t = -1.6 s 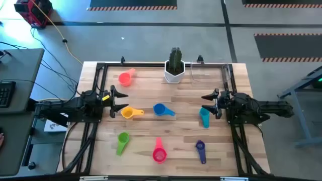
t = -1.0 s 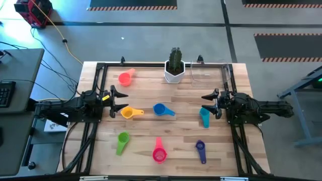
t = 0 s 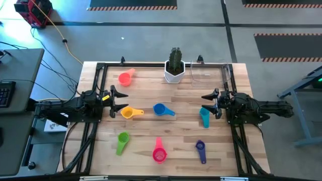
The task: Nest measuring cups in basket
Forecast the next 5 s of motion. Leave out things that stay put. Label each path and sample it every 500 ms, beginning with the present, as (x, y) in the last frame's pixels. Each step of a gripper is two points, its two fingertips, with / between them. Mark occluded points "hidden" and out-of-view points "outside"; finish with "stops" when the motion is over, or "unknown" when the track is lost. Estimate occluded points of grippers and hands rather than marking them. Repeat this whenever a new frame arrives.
robot's left gripper: (128, 96)/(128, 104) (128, 96)/(128, 104) (128, 96)/(128, 104) (128, 95)/(128, 101) (125, 88)/(127, 92) (125, 87)/(127, 91) (125, 87)/(126, 90) (122, 82)/(123, 86) (124, 80)/(126, 84) (129, 82)/(132, 85) (125, 82)/(129, 85)
robot's right gripper: (201, 105)/(201, 98) (201, 106)/(201, 98) (201, 106)/(201, 98) (201, 106)/(201, 98) (201, 106)/(201, 98) (201, 106)/(201, 98) (201, 106)/(201, 98) (201, 106)/(201, 98) (202, 105)/(201, 98) (202, 102)/(201, 97) (207, 95)/(205, 91)

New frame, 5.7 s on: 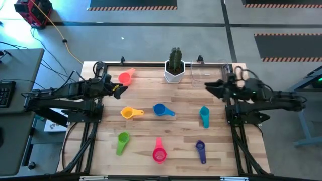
pink measuring cup: (159, 151) (159, 151) (159, 151) (159, 151) (159, 151) (159, 151) (159, 149) (154, 135) (148, 115) (150, 108) (151, 102)
robot's left gripper: (123, 84)/(127, 87) (123, 85)/(127, 87) (123, 85)/(127, 87) (123, 85)/(127, 87) (123, 85)/(128, 88) (123, 85)/(127, 88) (122, 86)/(127, 88) (123, 90)/(128, 92) (125, 94)/(129, 96) (132, 98)/(137, 99) (136, 99)/(141, 101)
robot's right gripper: (203, 88)/(202, 84) (179, 111)/(183, 109) (164, 133)/(170, 129) (161, 148)/(168, 142) (163, 154)/(169, 147) (162, 154)/(167, 149) (161, 148)/(162, 148) (155, 135)/(155, 135) (153, 113)/(153, 113) (154, 104)/(154, 104) (155, 99)/(155, 99)

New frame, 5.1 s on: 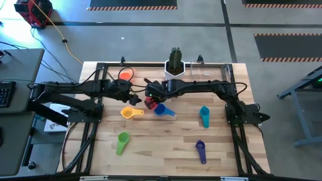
robot's left gripper: (136, 98)/(141, 100) (140, 95)/(146, 98) (142, 96)/(147, 99) (141, 95)/(146, 98) (139, 90)/(145, 93) (144, 93)/(148, 97) (144, 95)/(147, 98) (142, 97)/(146, 100) stops

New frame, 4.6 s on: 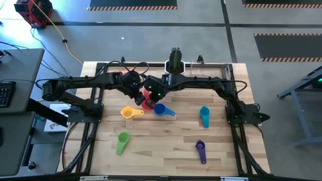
pink measuring cup: (147, 100) (147, 100) (147, 100) (145, 99) (142, 98) (134, 89) (129, 79) (126, 72) (126, 73) stops
robot's left gripper: (144, 99)/(145, 99) (145, 98)/(145, 98) (145, 98)/(145, 99) (144, 99)/(144, 99) (140, 97)/(140, 97) (131, 87)/(131, 87) (126, 79)/(126, 79) (124, 66)/(124, 66) (123, 69)/(123, 69) (123, 70)/(123, 70) (123, 72)/(123, 72)
robot's right gripper: (150, 100)/(151, 100) (150, 101)/(151, 99) (149, 102)/(152, 98) (150, 102)/(153, 98) (153, 102)/(156, 97) (153, 102)/(156, 97) (153, 101)/(156, 96) stops

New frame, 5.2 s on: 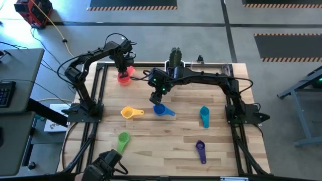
pink measuring cup: (125, 75) (125, 76) (125, 76) (125, 76) (125, 76) (128, 80) (134, 87) (139, 94) (140, 97) stops
coral measuring cup: (126, 77) (126, 77) (126, 77) (126, 77) (126, 78) (129, 81) (135, 88) (139, 95) (140, 98) stops
robot's left gripper: (123, 72)/(123, 72) (121, 70)/(122, 72) (124, 74)/(125, 76) (125, 75)/(126, 77) (124, 77)/(125, 79) (127, 80)/(128, 83) (134, 89)/(135, 91) (138, 98)/(139, 100) (143, 95)/(144, 98) (140, 89)/(141, 92) (132, 85)/(134, 87)
robot's right gripper: (152, 99)/(155, 94) (152, 99)/(155, 94) (152, 99)/(155, 94) (152, 99)/(155, 94) (152, 99)/(155, 94) (152, 99)/(155, 94) (153, 100)/(156, 95) (156, 102)/(159, 97) (157, 108)/(160, 102) (158, 113)/(161, 108) (165, 104)/(169, 98)

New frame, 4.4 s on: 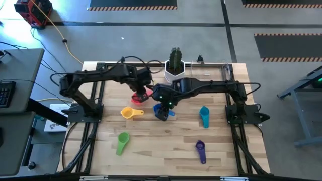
blue measuring cup: (163, 110) (163, 110) (163, 110) (163, 110) (163, 110) (163, 110) (164, 109) (154, 104) (144, 93) (144, 89) (144, 94)
robot's left gripper: (142, 90)/(143, 92) (134, 86)/(135, 88) (125, 83)/(127, 85) (120, 82)/(122, 85) (119, 80)/(121, 83) (120, 80)/(122, 82) (121, 80)/(123, 83) (121, 80)/(123, 82) (122, 78)/(124, 80) (123, 77)/(125, 79) (125, 81)/(126, 84)
robot's right gripper: (158, 113)/(161, 107) (164, 104)/(167, 97) (161, 113)/(164, 107) (157, 115)/(158, 109) (157, 117)/(156, 111) (159, 117)/(159, 111) (160, 114)/(160, 114) (150, 109)/(150, 109) (144, 98)/(144, 98) (139, 90)/(139, 90) (144, 100)/(144, 100)

